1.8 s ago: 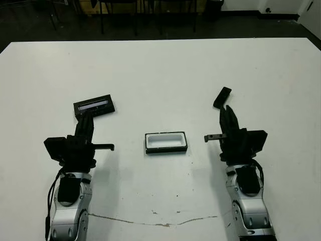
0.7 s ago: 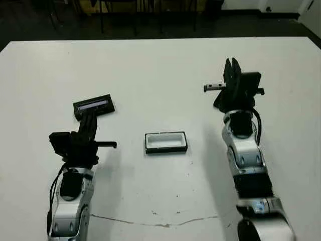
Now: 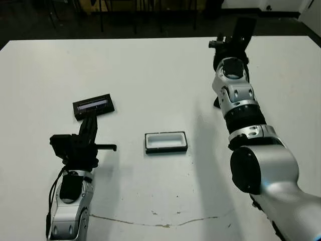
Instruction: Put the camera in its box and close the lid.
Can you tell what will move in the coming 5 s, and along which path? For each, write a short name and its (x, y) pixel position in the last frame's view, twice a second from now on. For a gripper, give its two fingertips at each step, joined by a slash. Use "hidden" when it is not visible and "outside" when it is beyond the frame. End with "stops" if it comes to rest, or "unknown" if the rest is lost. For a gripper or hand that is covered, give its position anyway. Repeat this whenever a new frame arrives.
small black camera: (222, 98) (222, 98) hidden hidden hidden hidden (222, 98) (222, 98) (221, 96) (218, 83) (202, 75)
left gripper: (90, 112)/(94, 112) (91, 114)/(95, 114) (93, 115)/(97, 114) (95, 115)/(99, 114) (96, 117)/(100, 116) (96, 119)/(100, 118) (95, 120)/(99, 119) (93, 119)/(97, 118) (93, 119)/(97, 118) (94, 119)/(98, 119) (96, 120)/(100, 119)
right gripper: (221, 34)/(241, 36) (208, 46)/(240, 54) (205, 60)/(238, 68) (202, 75)/(237, 81) (203, 81)/(235, 87) (204, 87)/(233, 94) (207, 92)/(229, 99) (215, 97)/(225, 102) (215, 97)/(225, 100) (211, 86)/(223, 87) (198, 82)/(209, 77)

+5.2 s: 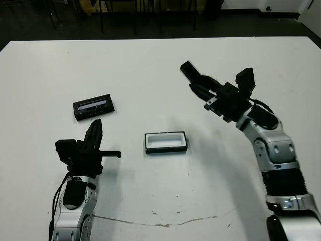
small black camera: (193, 74) (182, 93) (170, 111) (165, 125) (167, 131) (168, 135) (167, 138) (166, 140) stops
right gripper: (190, 84)/(202, 76) (182, 102)/(187, 90) (173, 119)/(173, 105) (169, 131)/(167, 117) (171, 138)/(168, 123) (172, 141)/(169, 127) (171, 144)/(167, 130) (169, 146)/(166, 131) (169, 145)/(165, 127) (171, 142)/(166, 116) (174, 138)/(167, 104)

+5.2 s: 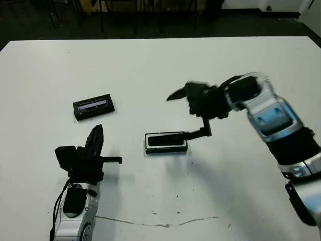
left gripper: (97, 125)/(101, 125) (71, 106)/(76, 106) outside outside (41, 52)/(44, 55) (48, 72)/(51, 74) (62, 92)/(65, 95) (71, 100)/(73, 102) (76, 103)/(78, 106) (79, 103)/(80, 107) (81, 104)/(83, 107)
right gripper: (175, 137)/(167, 100) (189, 111)/(199, 88) (198, 94)/(209, 83) (203, 86)/(206, 82) (203, 87)/(206, 83) (206, 94)/(209, 90) (207, 97)/(210, 93) (206, 102)/(209, 98) (206, 105)/(209, 101) (206, 106)/(209, 102) (206, 107)/(209, 103)

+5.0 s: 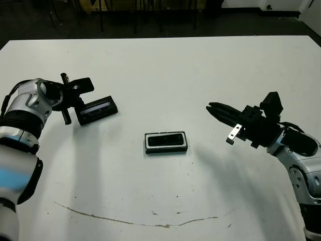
black box lid: (96, 110) (98, 114) (99, 118) (101, 122) stops
left gripper: (81, 104)/(83, 107) (80, 106)/(81, 109) (78, 107)/(80, 111) (77, 109)/(79, 112) (49, 79)/(53, 81) (60, 83)/(73, 90) (77, 98)/(99, 123) (83, 103)/(107, 128) (88, 105)/(111, 127) (87, 109)/(109, 131) (85, 112)/(107, 133)
right gripper: (206, 107)/(209, 103) (205, 108)/(208, 104) (203, 108)/(206, 104) (202, 109)/(205, 105) (202, 109)/(205, 105) (202, 109)/(204, 105) (202, 110)/(205, 106) (202, 111)/(205, 107) stops

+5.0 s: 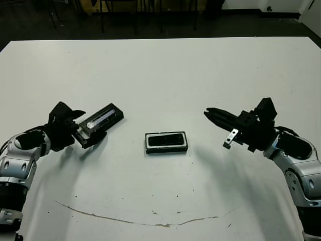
black box lid: (101, 122) (104, 123) (108, 123) (114, 120) (134, 120) (136, 117) (145, 123) (157, 130) (160, 132) (162, 133) (163, 134)
left gripper: (85, 112)/(107, 133) (95, 117)/(110, 133) (98, 119)/(112, 134) (104, 116)/(118, 131) (124, 113)/(133, 132) (126, 110)/(136, 131) (135, 115)/(143, 135) (147, 124)/(154, 143) (151, 126)/(157, 146) (152, 129)/(158, 150) (153, 130)/(158, 152)
right gripper: (204, 112)/(207, 108) (204, 116)/(206, 112) (204, 116)/(206, 112) (207, 113)/(209, 109) (212, 108)/(215, 105) (201, 111)/(204, 107) (195, 111)/(198, 107) (204, 106)/(207, 103) (210, 103)/(213, 100) stops

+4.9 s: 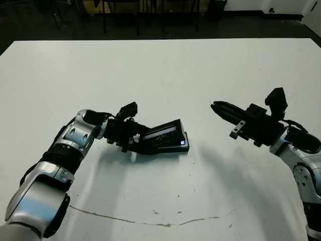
black box lid: (162, 134) (163, 136) (162, 136) (165, 137) (169, 137) (170, 139) (169, 142) stops
left gripper: (152, 130)/(158, 152) (153, 131)/(159, 154) (152, 131)/(160, 154) (155, 131)/(162, 153) (159, 131)/(165, 153) (164, 131)/(167, 155) (167, 130)/(169, 159) (166, 127)/(168, 161) (127, 132)/(130, 166) (133, 119)/(139, 140) (138, 106)/(147, 114)

